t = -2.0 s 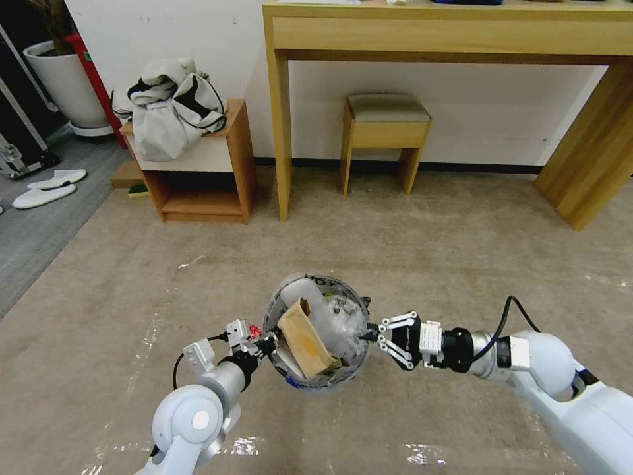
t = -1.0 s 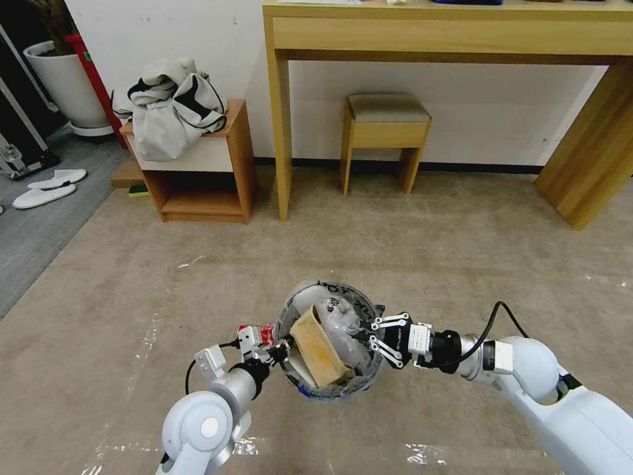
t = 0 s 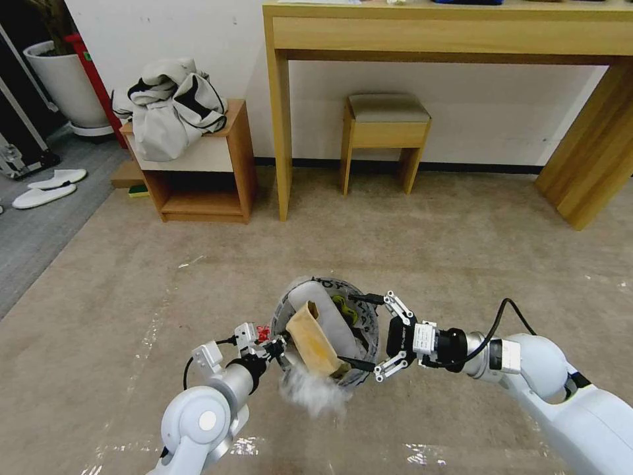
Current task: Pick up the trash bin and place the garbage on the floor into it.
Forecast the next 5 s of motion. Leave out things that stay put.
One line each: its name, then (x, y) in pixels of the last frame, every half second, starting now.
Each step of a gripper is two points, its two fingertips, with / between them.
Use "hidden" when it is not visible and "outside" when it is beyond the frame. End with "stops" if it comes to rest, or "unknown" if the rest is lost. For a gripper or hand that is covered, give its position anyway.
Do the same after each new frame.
trash bin with grey liner: (324, 335) (324, 334) (317, 331) (309, 329) (300, 330) (289, 330) (273, 330) (262, 329) (255, 326) (238, 326) (238, 328)
crumpled clear plastic: (315, 392) (289, 424) (285, 419) stops
robot's left gripper: (290, 332)/(290, 332) (291, 333)/(291, 333) (288, 330)/(288, 330) (277, 328)/(277, 328) (266, 329)/(266, 329) (255, 329)/(255, 329) (237, 329)/(237, 329) (229, 331)/(229, 330) (220, 326)/(221, 325) (199, 329)/(199, 328) (204, 329)/(204, 329)
robot's right gripper: (353, 297)/(342, 357) (356, 293)/(344, 353) (361, 288)/(349, 347) (365, 283)/(351, 341) (371, 278)/(354, 333) (379, 270)/(358, 320) (381, 275)/(359, 321) (384, 278)/(360, 320) (376, 295)/(355, 336) (363, 307)/(343, 345) (360, 311)/(340, 349)

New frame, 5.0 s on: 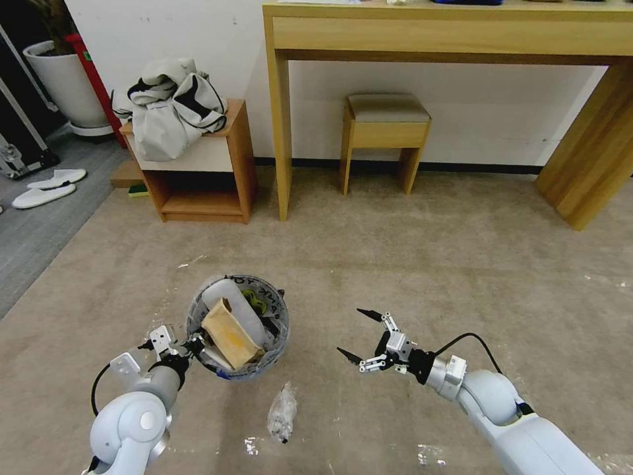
trash bin with grey liner: (238, 328) (232, 325) (226, 322) (216, 324) (219, 324) (216, 321) (214, 319) (212, 318) (212, 320) (214, 322) (218, 322)
crumpled clear plastic: (283, 416) (293, 413) (300, 412) (300, 412) (308, 411) (312, 410) (317, 410) (320, 410) stops
robot's left gripper: (204, 329)/(204, 329) (198, 326)/(198, 326) (192, 324)/(192, 324) (180, 326)/(181, 326) (184, 326)/(184, 326) (176, 323)/(176, 323) (175, 322)/(175, 322) (177, 322)/(177, 321) (178, 323)/(178, 323) stops
robot's right gripper: (360, 311)/(340, 349) (348, 330)/(329, 367) (346, 342)/(323, 373) (344, 349)/(320, 374) (345, 367)/(320, 388) (343, 383)/(315, 400) (356, 391)/(326, 398) (348, 404)/(318, 406) (332, 401)/(303, 404) (329, 403)/(303, 405) (323, 401)/(314, 402)

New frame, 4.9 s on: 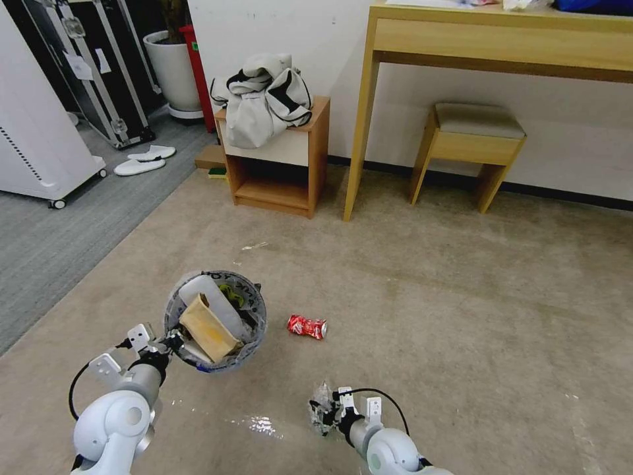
trash bin with grey liner: (216, 322) (226, 325) (240, 329) (255, 338) (269, 347) (278, 350) (281, 348) (283, 343) stops
crumpled clear plastic: (322, 409) (331, 404) (354, 374) (368, 313) (353, 275) (323, 283) (304, 309) (302, 323) (308, 316) (315, 310) (315, 310)
robot's left gripper: (182, 324)/(182, 324) (191, 326)/(192, 325) (206, 327)/(207, 327) (222, 337)/(223, 337) (238, 346)/(238, 346) (244, 349)/(244, 349) (248, 347)/(248, 346) (250, 343)/(251, 343) stops
robot's right gripper: (324, 401)/(311, 402) (328, 396)/(328, 396) (354, 362)/(354, 362) (376, 300)/(375, 300) (354, 264)/(354, 264) (319, 280)/(319, 280) (300, 307)/(300, 307) (299, 315)/(298, 315) (305, 307)/(297, 321) (316, 295)/(296, 336) (318, 293)/(295, 340)

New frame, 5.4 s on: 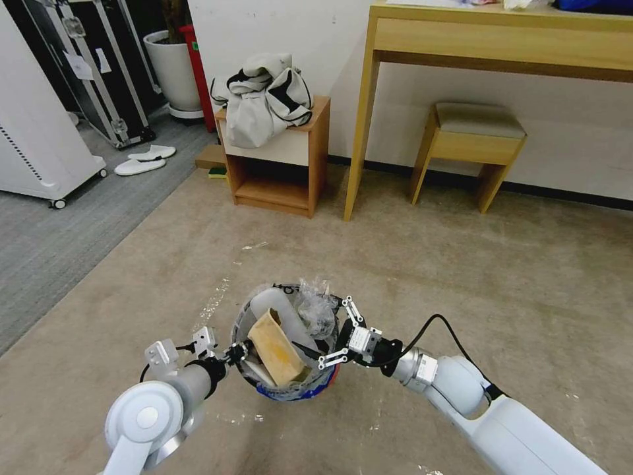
crumpled clear plastic: (315, 311) (315, 315) (315, 315) (313, 315) (310, 316) (308, 317) (306, 318) (304, 316) (303, 314) (302, 318) (296, 320)
robot's right gripper: (318, 295)/(296, 343) (316, 299)/(297, 349) (314, 299)/(295, 351) (313, 298)/(295, 350) (311, 289)/(296, 342) (310, 287)/(297, 340) (302, 301)/(294, 354) (299, 304)/(294, 356) (299, 296)/(294, 347) (297, 301)/(298, 347) (288, 300)/(291, 346)

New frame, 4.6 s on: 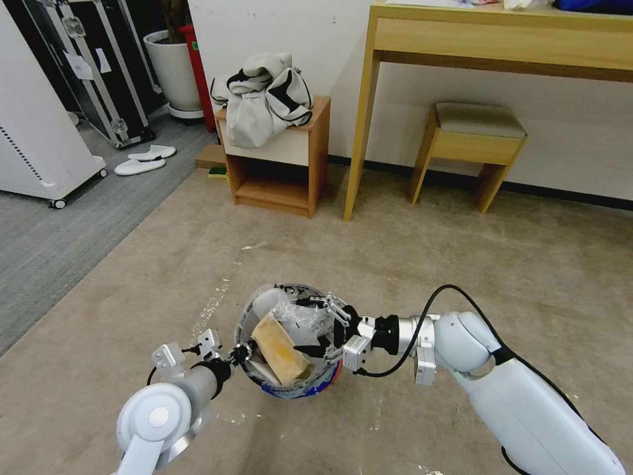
trash bin with grey liner: (288, 341) (286, 341) (285, 342) (277, 341) (266, 339) (250, 338) (225, 338) (210, 336) stops
crumpled clear plastic: (302, 319) (295, 321) (295, 322) (288, 326) (281, 331) (265, 333) (239, 332) (224, 330) (226, 329) stops
robot's left gripper: (256, 343)/(256, 343) (253, 343)/(254, 343) (253, 344)/(253, 344) (252, 343)/(252, 343) (243, 341)/(243, 341) (218, 342)/(218, 342) (187, 342)/(187, 342) (173, 340)/(173, 340) (177, 338)/(177, 338) stops
robot's right gripper: (295, 302)/(298, 347) (289, 299)/(292, 345) (288, 296)/(292, 342) (290, 294)/(293, 341) (297, 282)/(295, 331) (327, 247)/(312, 299) (350, 228)/(322, 275) (356, 250)/(328, 285) (354, 260)/(328, 291) (348, 266)/(324, 299) (350, 266)/(325, 299)

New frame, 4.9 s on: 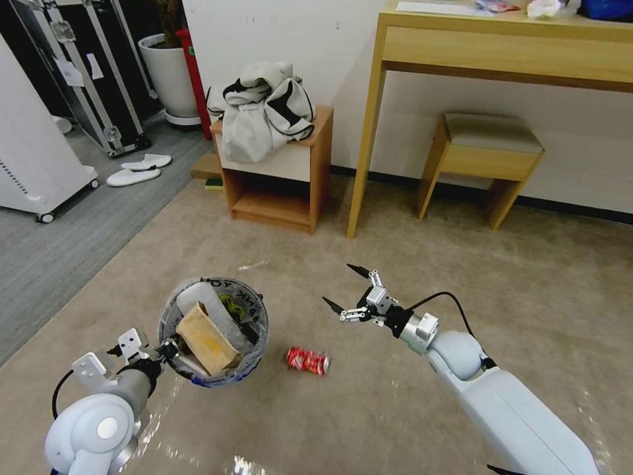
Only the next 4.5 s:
trash bin with grey liner: (214, 332) (209, 332) (199, 331) stops
crumpled clear plastic: (229, 326) (224, 326) (214, 325) stops
robot's left gripper: (178, 336)/(178, 336) (171, 335)/(171, 335) (162, 336)/(163, 335) (163, 333)/(163, 333) (169, 332)/(169, 332) (167, 333)/(168, 333) (166, 332)/(166, 332) (165, 332)/(165, 332) (165, 333)/(166, 333) (170, 335)/(170, 335)
robot's right gripper: (350, 266)/(326, 298) (346, 284)/(325, 319) (334, 315)/(315, 349) (342, 340)/(320, 365) (345, 349)/(323, 372) (334, 346)/(315, 374) (321, 351)/(308, 383) (319, 366)/(308, 399) (322, 369)/(311, 402) (330, 364)/(319, 394)

